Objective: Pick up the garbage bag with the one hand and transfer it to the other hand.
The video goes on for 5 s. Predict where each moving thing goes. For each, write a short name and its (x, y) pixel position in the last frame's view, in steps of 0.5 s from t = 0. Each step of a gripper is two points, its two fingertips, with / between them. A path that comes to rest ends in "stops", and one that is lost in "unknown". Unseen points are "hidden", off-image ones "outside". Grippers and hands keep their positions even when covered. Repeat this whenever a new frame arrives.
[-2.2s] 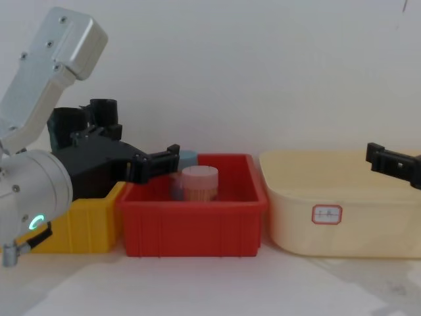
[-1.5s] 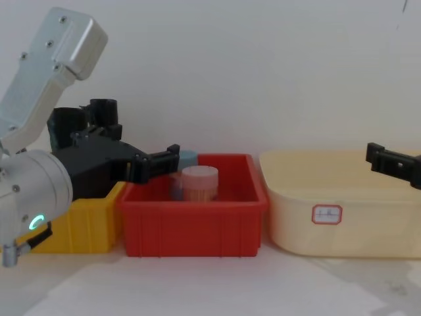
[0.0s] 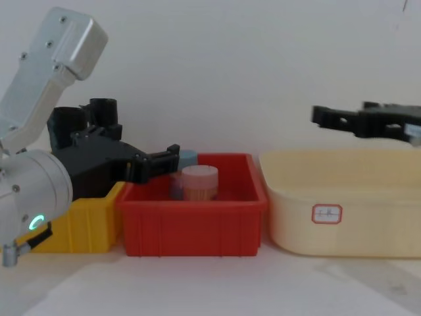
pink-lidded toothpick jar: (200, 198) (200, 198) (200, 198) (200, 198) (200, 198) (200, 198) (200, 198) (200, 197) (200, 195) (236, 160) (271, 124)
right gripper: (314, 115)/(365, 109) (241, 105)/(281, 98) (188, 116)/(222, 104) (170, 138)/(202, 124) (167, 162)/(197, 145) (178, 175)/(207, 158) (180, 184)/(209, 166) (182, 185)/(203, 171) (184, 184)/(196, 175) (218, 150)/(231, 142) (252, 116)/(266, 110)

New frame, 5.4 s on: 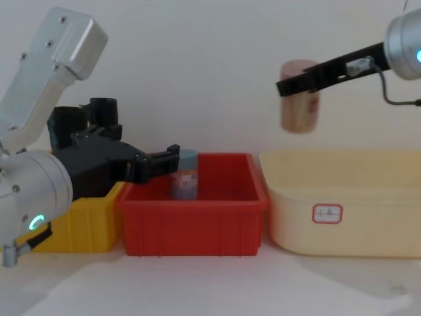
pink-lidded toothpick jar: (300, 96) (351, 156) (379, 194) stops
black garbage bag roll: (70, 166) (70, 166) (70, 166) (70, 166) (70, 166) (70, 166) (70, 166) (70, 166) (70, 166) (76, 165) (82, 164)
left gripper: (176, 164)/(176, 151) (176, 164)/(176, 151) (176, 155)/(176, 142) (150, 111)/(119, 95) (100, 85)/(37, 69) (63, 127)/(0, 117) (68, 165)/(7, 155) (85, 172)/(25, 161) (103, 178)/(44, 167) (106, 176)/(70, 168) (105, 175)/(85, 169)
right gripper: (279, 89)/(294, 84) (328, 114)/(350, 102) (352, 131)/(380, 114) (359, 136)/(387, 119) (362, 138)/(390, 121) stops

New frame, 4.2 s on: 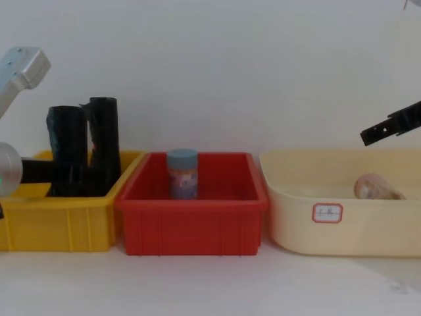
black garbage bag roll: (70, 166) (81, 164) (82, 164) (85, 163) (97, 148) (120, 108) (145, 69) (182, 48) (200, 43) (204, 41) (205, 40)
left gripper: (107, 178)/(51, 167) (105, 175)/(82, 169) (105, 174)/(86, 169) (107, 172)/(91, 167) (121, 155)/(104, 150) (144, 113)/(126, 110) (168, 76)/(151, 73) (203, 58)/(186, 56) (221, 54)/(204, 52) (226, 52)/(209, 50) (227, 51)/(210, 50)
right gripper: (363, 139)/(391, 122) (363, 139)/(391, 122) (363, 139)/(391, 122) (363, 139)/(391, 122) (363, 139)/(391, 122) (360, 126)/(389, 110) (346, 81)/(383, 64) (319, 20)/(360, 8) outside outside outside

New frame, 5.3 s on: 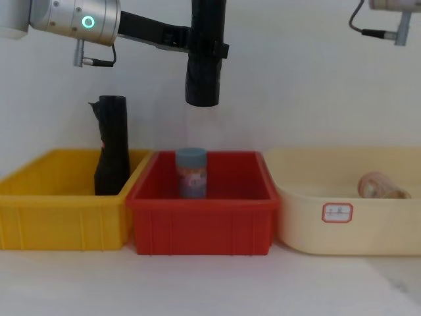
right gripper: outside (216, 7)/(249, 5) (207, 8)/(238, 7) (198, 9)/(227, 8) (191, 8)/(219, 8) (187, 5)/(216, 6) (186, 0)/(214, 0) (186, 0)/(214, 0) (185, 0)/(213, 0) stops

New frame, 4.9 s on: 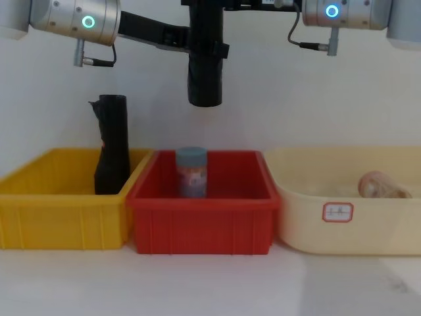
black garbage bag roll: (206, 39) (206, 39) (206, 39) (205, 39) (203, 37) (200, 36) stops
left gripper: (228, 51)/(210, 49) (228, 51)/(210, 49) (228, 51)/(210, 49) (227, 51)/(209, 49) (224, 49)/(207, 47) (222, 47)/(204, 45) stops
right gripper: (182, 0)/(210, 1) (182, 0)/(210, 1) (182, 0)/(210, 1) (183, 0)/(211, 1) (187, 0)/(215, 1) (191, 0)/(219, 1) (186, 0)/(215, 0) (182, 2)/(210, 2) (177, 6)/(206, 7) (172, 11)/(202, 11) (170, 13)/(200, 14)

